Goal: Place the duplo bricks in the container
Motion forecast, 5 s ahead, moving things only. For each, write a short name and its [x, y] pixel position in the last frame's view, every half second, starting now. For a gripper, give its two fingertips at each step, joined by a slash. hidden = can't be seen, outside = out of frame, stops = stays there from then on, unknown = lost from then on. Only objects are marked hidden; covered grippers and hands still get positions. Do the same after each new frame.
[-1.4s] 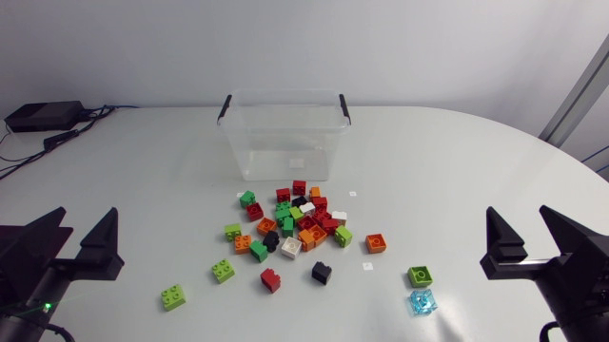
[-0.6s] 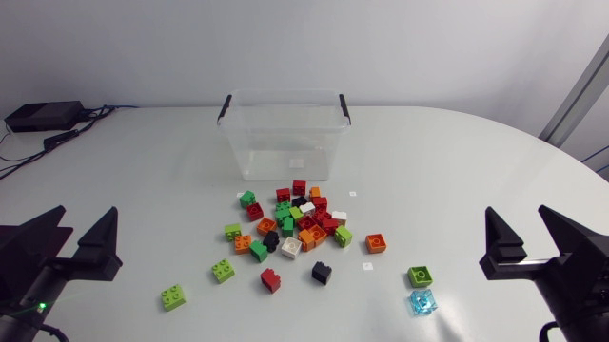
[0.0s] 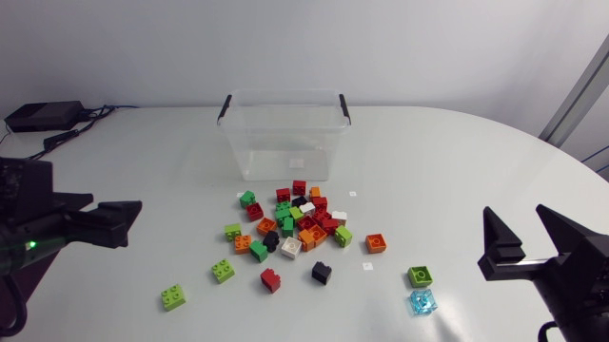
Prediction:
lime green duplo brick: [172, 297] [172, 297] [172, 297] [172, 297] [171, 296] [174, 261] [190, 191] [212, 161] [234, 162] [256, 164] [255, 156]
lime green duplo brick: [420, 276] [420, 276] [420, 276] [420, 276] [420, 276] [420, 276] [420, 276] [413, 254] [401, 217] [389, 179] [356, 134]
robot's left gripper: [95, 201]/[146, 209] [131, 237]/[168, 264] [152, 267]/[169, 306] [168, 284]/[177, 315] [174, 293]/[178, 306] [173, 266]/[178, 277] [186, 196]/[194, 203] [213, 135]/[224, 140] [246, 113]/[257, 115] [246, 104]/[267, 108] [204, 98]/[231, 115]
robot's right gripper: [478, 212]/[532, 210] [474, 207]/[528, 205] [458, 219]/[508, 211] [442, 246]/[484, 226] [425, 254]/[458, 240] [406, 274]/[434, 266] [409, 279]/[432, 273] [411, 281]/[426, 278] [408, 263]/[421, 260] [381, 195]/[394, 192] [348, 136]/[361, 133]

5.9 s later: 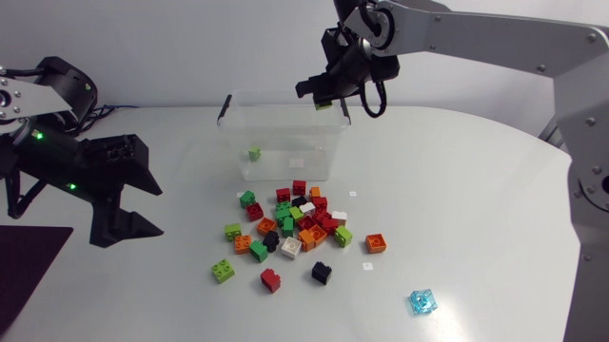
lime green duplo brick: [323, 102] [295, 160] [283, 163] stops
green duplo brick: hidden hidden hidden hidden [152, 335] [181, 257] [210, 178] [234, 136] [250, 147] [266, 159] [269, 161]
translucent blue duplo brick: [422, 302] [422, 302] [422, 302] [422, 302] [422, 302] [422, 302] [422, 302] [415, 283] [396, 237] [378, 190] [347, 143]
robot's left gripper: [162, 198]/[161, 241] [149, 271]/[124, 326] [155, 326]/outside outside [161, 335]/outside [192, 261]/[189, 278] [218, 173]/[223, 186] [240, 112]/[250, 121] [257, 103]/[267, 109] [241, 100]/[266, 113] [209, 104]/[231, 129]
robot's right gripper: [315, 105]/[327, 103] [301, 107]/[331, 100] [321, 98]/[358, 89] [342, 119]/[380, 110] [375, 197]/[413, 179] [401, 273]/[435, 258] [409, 301]/[441, 290] [414, 309]/[434, 301] [411, 288]/[424, 283] [372, 202]/[385, 198] [338, 149]/[350, 146]

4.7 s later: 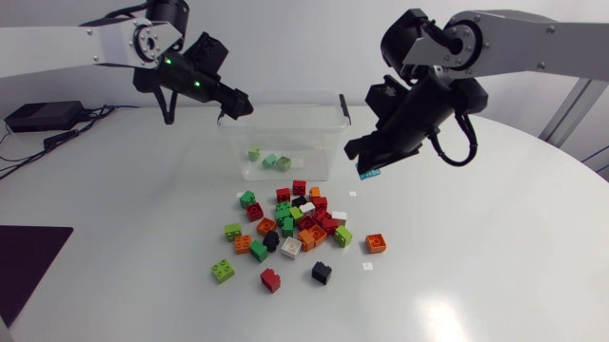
translucent blue duplo brick: [367, 169] [336, 129] [322, 108] [317, 106] [310, 120] [303, 139] [296, 158] stops
translucent blue duplo brick: hidden hidden hidden hidden hidden hidden hidden hidden [228, 203] [234, 172] [241, 132]
robot's left gripper: [230, 100]/[255, 115] [203, 147]/[216, 179] [191, 212]/[188, 253] [177, 258]/[178, 302] [172, 309]/outside [168, 335]/outside outside [181, 318]/[183, 336] [212, 237]/[220, 250] [232, 170]/[242, 179] [238, 135]/[250, 140]
robot's right gripper: [360, 177]/[372, 173] [326, 132]/[339, 130] [314, 114]/[326, 111] [310, 110]/[321, 107] [306, 111]/[337, 103] [328, 109]/[366, 99] [347, 171]/[386, 155] [364, 221]/[396, 208] [373, 252]/[403, 244] [366, 250]/[393, 243] [373, 249]/[394, 245]

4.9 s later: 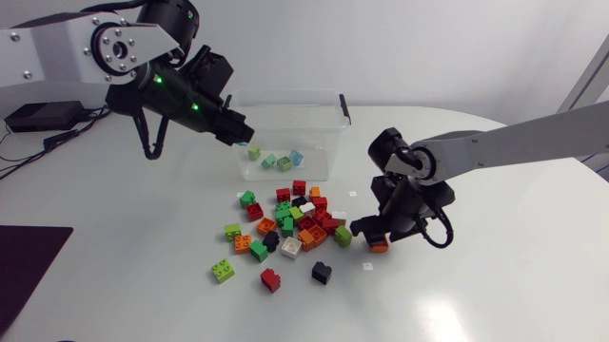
green duplo brick: [269, 161] [269, 161] [269, 161] [278, 154] stops
translucent blue duplo brick: [240, 137] [247, 112] [250, 103] [254, 153] [256, 165] stops
orange duplo brick: [378, 242] [383, 241] [388, 243] [386, 211] [360, 154] [333, 119] [312, 104] [297, 146] [297, 169] stops
robot's left gripper: [237, 137]/[248, 143] [243, 115]/[255, 120] [246, 106]/[257, 109] [231, 97]/[261, 105] [198, 117]/[228, 137] [187, 177]/[206, 208] [183, 226]/[194, 262] [183, 246]/[192, 284] [200, 257]/[210, 294] [208, 254]/[223, 285] [220, 258]/[230, 278]
robot's right gripper: [370, 249]/[392, 244] [375, 239]/[393, 236] [379, 243]/[391, 241] [379, 218]/[392, 215] [350, 153]/[364, 151] [324, 118]/[337, 116] [303, 100]/[316, 97] [288, 102]/[310, 97] [295, 82]/[332, 74] [324, 102]/[364, 90] [350, 148]/[392, 133]

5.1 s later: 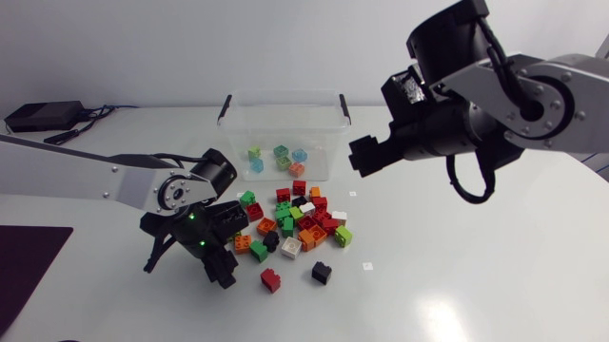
lime green duplo brick: hidden hidden hidden hidden hidden hidden [251, 106] [258, 121] [268, 144] [270, 149] [270, 149]
robot's left gripper: [222, 261]/[230, 277] [222, 265]/[228, 276] [208, 246]/[215, 258] [215, 187]/[224, 199] [221, 134]/[232, 143] [232, 108]/[243, 114] [248, 97]/[259, 101] [230, 89]/[260, 99] [209, 116]/[236, 139] [204, 168]/[220, 201] [211, 199]/[219, 235]
robot's right gripper: [354, 162]/[394, 146] [349, 222]/[384, 200] [337, 249]/[365, 226] [340, 252]/[362, 234] [339, 248]/[353, 237] [344, 241]/[352, 235] [343, 208]/[351, 202] [326, 161]/[335, 155] [309, 134]/[318, 129] [302, 114]/[310, 111] [292, 108]/[301, 105]

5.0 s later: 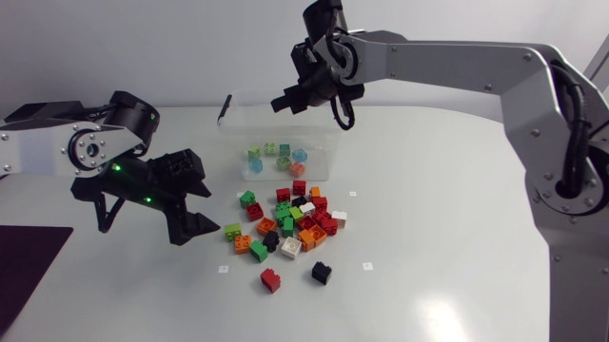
lime green duplo brick: [233, 232] [233, 232] [233, 232] [233, 231] [227, 208] [222, 186] [221, 161] [239, 123] [257, 96] [284, 169] [284, 169]
robot's left gripper: [211, 199]/[219, 235] [223, 212]/[226, 247] [230, 218]/[232, 249] [234, 227]/[235, 244] [233, 233]/[233, 241] [221, 216]/[221, 225] [220, 164]/[223, 173] [238, 118]/[243, 125] [257, 103]/[263, 107] [246, 96]/[270, 113] [223, 125]/[245, 155]
robot's right gripper: [292, 108]/[301, 105] [287, 117]/[316, 107] [311, 137]/[345, 123] [325, 202]/[358, 181] [319, 267]/[346, 236] [318, 289]/[341, 259] [316, 282]/[330, 262] [322, 273]/[328, 265] [330, 238]/[336, 230] [325, 172]/[333, 166] [310, 123]/[318, 120]

